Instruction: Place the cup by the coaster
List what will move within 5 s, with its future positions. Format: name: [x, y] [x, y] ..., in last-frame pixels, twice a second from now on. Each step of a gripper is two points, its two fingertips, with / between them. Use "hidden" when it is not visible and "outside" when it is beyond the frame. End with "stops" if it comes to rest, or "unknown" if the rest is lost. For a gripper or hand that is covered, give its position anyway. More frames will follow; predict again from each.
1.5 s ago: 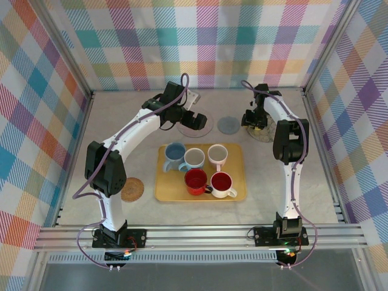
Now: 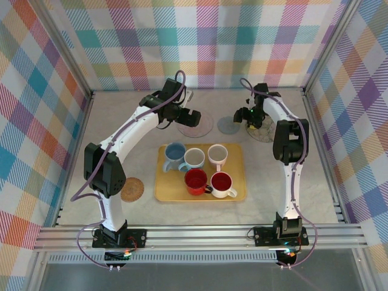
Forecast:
dark brown round coaster: hidden hidden [110, 158] [110, 158] [110, 158] [110, 158] [110, 158] [111, 157] [123, 147] [140, 137] [151, 130]
robot's left gripper: [176, 112]/[196, 119] [174, 113]/[194, 119] [144, 112]/[166, 108] [123, 136]/[142, 127] [105, 151]/[113, 145] [104, 151]/[105, 151] [106, 156]/[106, 156] [111, 158]/[112, 158] [124, 148]/[125, 148] [143, 137]/[143, 137] [157, 128]/[157, 128]
robot's right gripper: [235, 123]/[247, 127] [234, 120]/[246, 125] [228, 111]/[243, 114] [208, 122]/[222, 117] [192, 133]/[204, 124] [186, 137]/[196, 126] [183, 138]/[193, 126] [183, 137]/[194, 126] [184, 134]/[197, 124] [186, 134]/[200, 125] [187, 133]/[201, 124]

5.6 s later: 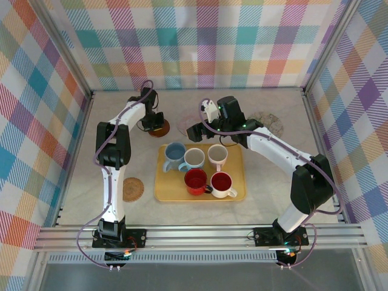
woven tan coaster: [131, 189] [131, 189] [131, 189] [131, 189] [131, 189] [131, 189] [131, 189] [131, 189] [132, 185] [135, 175] [135, 161]
robot's left gripper: [160, 129]/[161, 129] [160, 129]/[162, 129] [160, 127]/[162, 126] [156, 115]/[159, 114] [145, 127]/[145, 127] [133, 156]/[133, 156] [129, 187]/[129, 187] [132, 190]/[132, 190] [134, 186]/[134, 186] [137, 175]/[138, 175] [139, 158]/[139, 158]
robot's right gripper: [188, 132]/[203, 123] [188, 132]/[204, 123] [188, 132]/[203, 123] [190, 135]/[205, 125] [194, 150]/[206, 136] [188, 162]/[199, 146] [187, 164]/[197, 146] [187, 162]/[199, 145] [188, 162]/[200, 145] [186, 160]/[198, 144] [181, 153]/[194, 137]

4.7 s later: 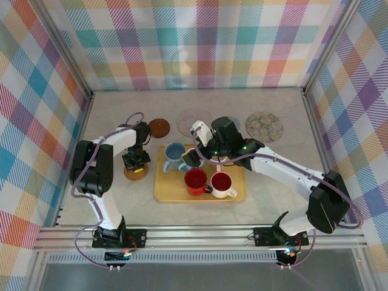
woven tan coaster: [136, 170] [134, 155] [132, 141] [131, 134] [131, 132] [132, 132] [132, 132] [132, 132] [132, 132] [132, 132] hidden
robot's left gripper: [138, 171]/[138, 171] [139, 152]/[139, 152] [133, 141]/[133, 141] [132, 134]/[132, 134] [133, 133]/[133, 133] [134, 132]/[134, 132] [134, 131]/[134, 131] [131, 122]/[134, 121] [130, 107]/[141, 105] [138, 113]/[158, 115] [141, 129]/[162, 136]
robot's right gripper: [183, 156]/[196, 140] [182, 154]/[194, 138] [182, 155]/[195, 139] [183, 152]/[196, 137] [184, 152]/[197, 136] [184, 151]/[197, 136] [184, 151]/[197, 136] [185, 152]/[198, 137] [185, 152]/[198, 136] [188, 152]/[200, 135] [193, 154]/[205, 137]

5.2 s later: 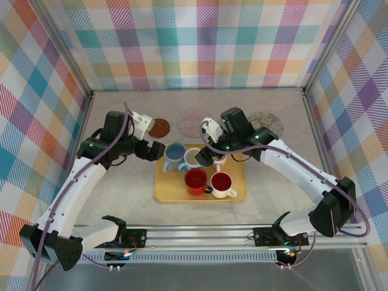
tall blue mug: [175, 156] [175, 156] [175, 156] [175, 156] [175, 156] [176, 155] [178, 154] [178, 154] [175, 154] [173, 151] [171, 138]
robot's left gripper: [143, 138]/[163, 148] [152, 157]/[168, 171] [157, 161]/[170, 176] [162, 162]/[172, 173] [165, 163]/[173, 173] [167, 163]/[173, 170] [170, 163]/[173, 167] [170, 163]/[172, 166] [167, 162]/[169, 165] [164, 160]/[167, 162] [162, 147]/[165, 149]

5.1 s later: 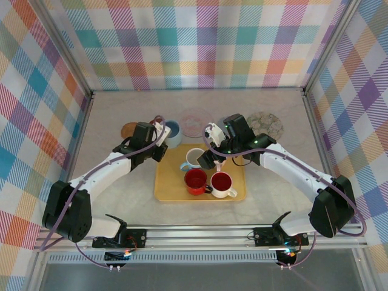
tall blue mug: [170, 135] [152, 126] [136, 124] [129, 125] [129, 128] [129, 129] [129, 128] stops
robot's left gripper: [161, 144]/[164, 146] [144, 137]/[148, 138] [129, 136]/[132, 136] [122, 137]/[126, 137] [124, 139]/[128, 139] [125, 139]/[129, 139] [126, 137]/[129, 137] [126, 135]/[130, 135] stops
robot's right gripper: [199, 159]/[211, 145] [193, 157]/[204, 144] [188, 153]/[199, 141] stops

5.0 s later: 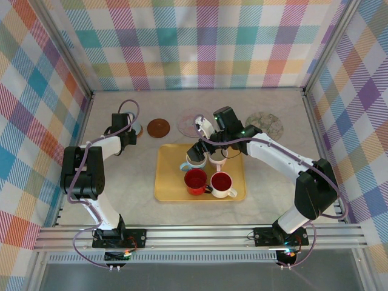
robot's left gripper: [124, 134]/[130, 135] [120, 133]/[132, 133] [113, 119]/[135, 120] [128, 112]/[148, 119] [153, 131]/[168, 143] [173, 150]/[183, 164] [180, 158]/[187, 170] [183, 161]/[187, 168] [183, 163]/[186, 169] stops
robot's right gripper: [188, 153]/[200, 141] [188, 153]/[200, 141] [188, 152]/[200, 140] [193, 150]/[204, 135] [200, 156]/[211, 139] [203, 160]/[214, 145] [205, 160]/[217, 147] [206, 159]/[218, 147] stops

